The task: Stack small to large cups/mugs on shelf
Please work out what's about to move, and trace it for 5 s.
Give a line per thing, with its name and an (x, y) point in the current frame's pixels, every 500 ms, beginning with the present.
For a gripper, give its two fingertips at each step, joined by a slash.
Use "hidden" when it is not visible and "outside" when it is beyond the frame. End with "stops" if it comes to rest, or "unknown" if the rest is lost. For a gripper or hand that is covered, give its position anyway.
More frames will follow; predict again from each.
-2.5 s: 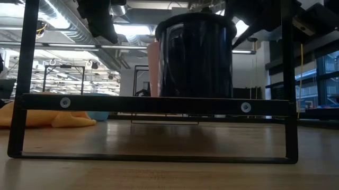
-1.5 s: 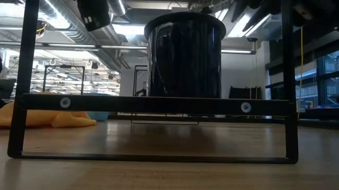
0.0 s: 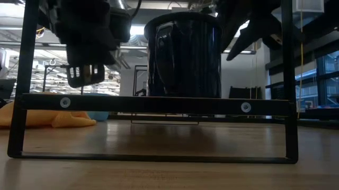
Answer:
dark blue enamel mug: (184, 56) (183, 56) (181, 55) (179, 55) (179, 55) (179, 55) (182, 53) (184, 52) (177, 54) (170, 54) (170, 54)
robot's left gripper: (110, 63)/(111, 51) (133, 65)/(135, 55) (142, 70)/(144, 61) (145, 71)/(146, 63) (131, 68)/(132, 58) (129, 59)/(130, 48) (141, 65)/(142, 53) (149, 71)/(151, 60) (153, 72)/(155, 64) (144, 83)/(146, 75) (128, 70)/(130, 62)
robot's right gripper: (221, 55)/(228, 60) (214, 52)/(221, 57) (211, 49)/(218, 55) (208, 46)/(215, 52) (216, 51)/(223, 57) (211, 56)/(219, 62) (209, 54)/(216, 60) (220, 48)/(227, 55) (223, 45)/(231, 53) stops

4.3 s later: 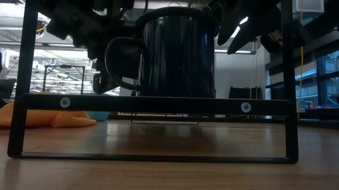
dark blue enamel mug: (171, 54) (170, 54) (170, 54) (167, 54) (163, 53) (162, 55) (161, 57) (161, 58) (158, 59) stops
robot's left gripper: (147, 80)/(149, 72) (132, 70)/(134, 63) (132, 70)/(134, 62) (137, 70)/(139, 63) (130, 68)/(132, 60) (135, 64)/(136, 55) (140, 65)/(142, 57) (144, 69)/(146, 62) (142, 77)/(144, 70) (144, 74)/(146, 68) (145, 75)/(146, 68)
robot's right gripper: (222, 44)/(230, 52) (224, 45)/(231, 53) (222, 42)/(229, 50) (218, 41)/(226, 49) (217, 39)/(224, 47) (214, 39)/(221, 48) (210, 43)/(217, 51) (202, 49)/(209, 56) (203, 53)/(209, 59) stops

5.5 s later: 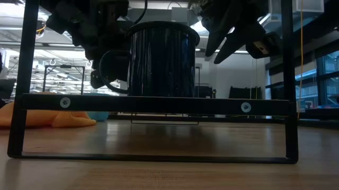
robot's left gripper: (136, 83)/(138, 77) (135, 78)/(137, 72) (141, 75)/(142, 68) (129, 78)/(129, 71) (133, 76)/(134, 69) (135, 76)/(136, 69) (137, 77)/(138, 71) (137, 77)/(137, 70) (137, 76)/(137, 70) (132, 69)/(132, 64) (119, 69)/(119, 64)
robot's right gripper: (210, 56)/(216, 62) (212, 51)/(219, 58) (207, 42)/(214, 49) (207, 41)/(214, 49) (203, 38)/(210, 46) (204, 43)/(211, 51) (202, 49)/(209, 56) (200, 45)/(207, 52) (201, 43)/(208, 50) (207, 48)/(215, 55) (207, 49)/(214, 56)

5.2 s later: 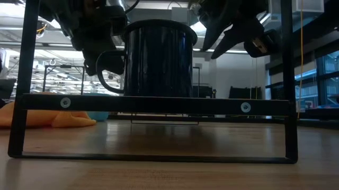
robot's left gripper: (122, 74)/(122, 69) (136, 75)/(137, 71) (139, 73)/(139, 69) (137, 76)/(138, 72) (136, 78)/(137, 75) (136, 79)/(138, 75) (140, 83)/(142, 80) stops
robot's right gripper: (206, 50)/(213, 57) (208, 66)/(214, 71) (203, 74)/(209, 77) (200, 73)/(205, 75) (190, 69)/(195, 72) (185, 67)/(189, 70) (185, 68)/(190, 71) (185, 69)/(189, 72) (182, 67)/(186, 71) (178, 64)/(182, 68) (173, 60)/(177, 64)

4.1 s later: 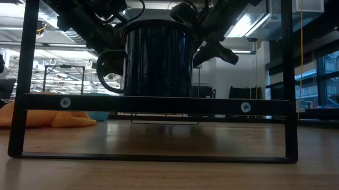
dark blue enamel mug: (153, 60) (153, 60) (153, 60) (153, 60) (153, 60) (153, 60) (153, 60) (153, 60) (153, 60) (155, 57) (159, 52)
robot's left gripper: (141, 81)/(143, 79) (141, 81)/(143, 79) (141, 81)/(143, 79) (141, 82)/(142, 79) (142, 65)/(143, 61) (148, 70)/(149, 66) (154, 77)/(155, 73) (159, 74)/(161, 70) (151, 77)/(152, 72) (127, 79)/(127, 75) (123, 76)/(123, 70)
robot's right gripper: (182, 67)/(186, 70) (176, 63)/(180, 66) (172, 60)/(176, 64) (186, 71)/(190, 74) (195, 72)/(200, 76) (197, 68)/(202, 72) (191, 64)/(196, 68) (200, 70)/(205, 74) (206, 72)/(211, 75) (207, 55)/(213, 61) (193, 46)/(200, 53)

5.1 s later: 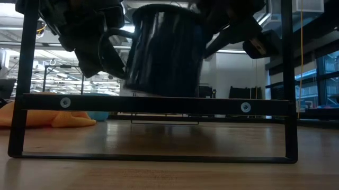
dark blue enamel mug: (159, 51) (158, 55) (156, 59) (154, 64) (155, 66) (155, 66) (156, 66) (156, 66) (155, 66) (158, 66) (162, 67)
robot's left gripper: (122, 75)/(121, 69) (122, 75)/(122, 69) (122, 76)/(121, 70) (117, 84)/(116, 79) (91, 94)/(90, 91) (103, 80)/(101, 75) (106, 82)/(104, 77) (107, 84)/(106, 80) (108, 84)/(107, 80) stops
robot's right gripper: (195, 50)/(202, 57) (187, 47)/(194, 54) (182, 51)/(189, 57) (179, 56)/(185, 62) (179, 56)/(185, 62) (179, 57)/(185, 62) (179, 57)/(185, 62) (180, 56)/(186, 62) (180, 56)/(186, 62) (177, 52)/(187, 63) (192, 44)/(202, 53)

